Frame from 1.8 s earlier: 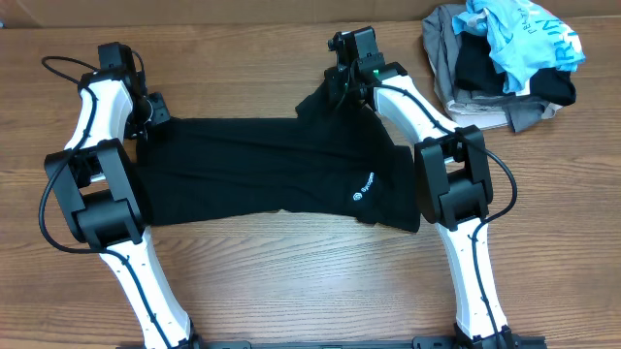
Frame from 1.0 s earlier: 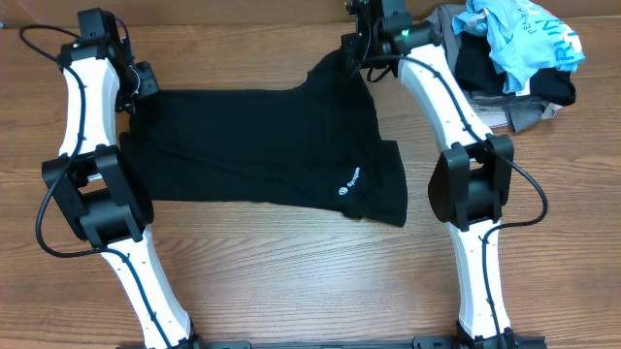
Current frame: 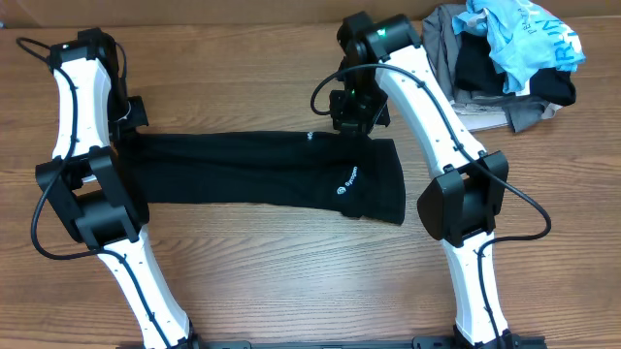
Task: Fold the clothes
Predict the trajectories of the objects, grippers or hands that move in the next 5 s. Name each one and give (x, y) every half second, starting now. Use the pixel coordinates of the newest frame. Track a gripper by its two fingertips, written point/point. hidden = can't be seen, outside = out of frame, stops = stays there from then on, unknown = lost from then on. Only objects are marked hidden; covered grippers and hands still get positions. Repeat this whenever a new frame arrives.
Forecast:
robot's left gripper: (130, 143)/(130, 143) (130, 152)/(130, 152) (124, 182)/(156, 175) (109, 171)/(149, 157) (84, 150)/(135, 132) (108, 155)/(153, 148) (117, 176)/(160, 171) (119, 183)/(153, 176) (142, 188)/(143, 187) (170, 176)/(172, 176) (132, 155)/(133, 155)
robot's right gripper: (349, 143)/(350, 143) (365, 164)/(365, 164) (353, 189)/(382, 186) (364, 149)/(404, 146) (357, 165)/(401, 155) (332, 186)/(374, 174) (331, 185)/(374, 172) (330, 184)/(373, 170) (328, 179)/(370, 167) (358, 164)/(401, 161) (365, 161)/(408, 160)

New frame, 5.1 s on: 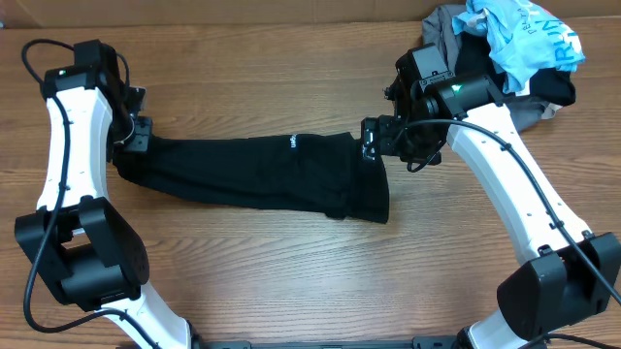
black t-shirt with white logo: (265, 175) (283, 175) (298, 176) (300, 176) (300, 176) (307, 176) (347, 174) (340, 175) (334, 179) (332, 183) (330, 186)
robot's left gripper: (131, 154)/(132, 154) (192, 146)/(193, 146) (259, 163)/(274, 167) (228, 159)/(271, 167) (195, 111)/(242, 116) (185, 111)/(233, 117) (184, 110)/(232, 116) (184, 104)/(232, 111) (178, 98)/(227, 104) (159, 89)/(209, 91) (151, 90)/(201, 90)
robot's right gripper: (365, 161)/(408, 160) (364, 160)/(408, 159) (364, 158)/(407, 157) (372, 158)/(412, 164) (364, 190)/(395, 195) (373, 198)/(374, 198) (432, 164)/(432, 164) (348, 158)/(348, 158) (266, 226)/(289, 214) (263, 190)/(291, 177) (351, 172)/(364, 170)

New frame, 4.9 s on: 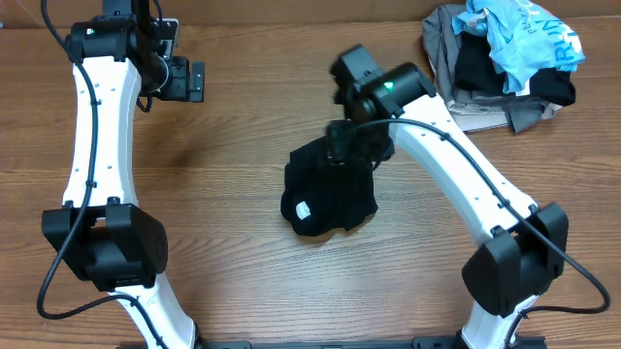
black t-shirt with white logo: (330, 186) (330, 184) (333, 173) (333, 175) (335, 174) (354, 168) (391, 147) (396, 82) hidden (563, 10) (519, 28)
robot's left gripper: (151, 90)/(201, 90) (152, 91)/(201, 91) (155, 87)/(204, 87) (140, 85)/(190, 83) (89, 99)/(138, 86) (91, 100)/(141, 86) (93, 99)/(143, 86) (93, 98)/(142, 85) (92, 94)/(141, 81) (90, 91)/(140, 77) (88, 85)/(138, 72)
robot's right gripper: (341, 166)/(365, 162) (341, 168)/(341, 168) (363, 147)/(380, 144) (314, 159)/(345, 144) (298, 199)/(334, 176) (326, 183)/(365, 166) (381, 167)/(383, 166) (431, 61)/(434, 61) outside outside (477, 31)/(519, 18)

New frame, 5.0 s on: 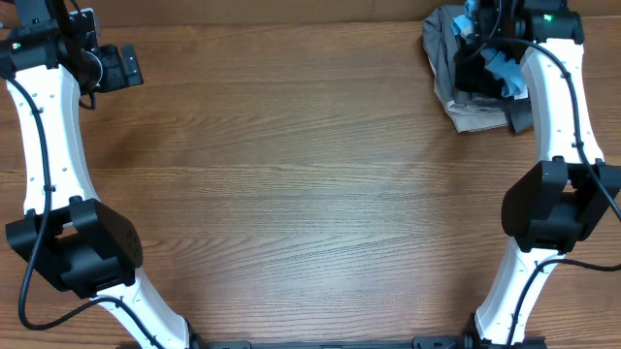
robot's left gripper: (88, 85)/(138, 72) (88, 85)/(138, 72) (88, 85)/(138, 72) (88, 85)/(138, 72) (88, 85)/(138, 72) (88, 85)/(138, 72) (88, 85)/(138, 72) (88, 85)/(138, 72) (91, 81)/(141, 69) (124, 59)/(186, 59) (149, 161)/(208, 165)
robot's right gripper: (477, 31)/(519, 18) outside (385, 33)/outside (407, 47)/(460, 18) (426, 117)/(485, 84) (423, 201)/(474, 179) (421, 212)/(472, 192) stops

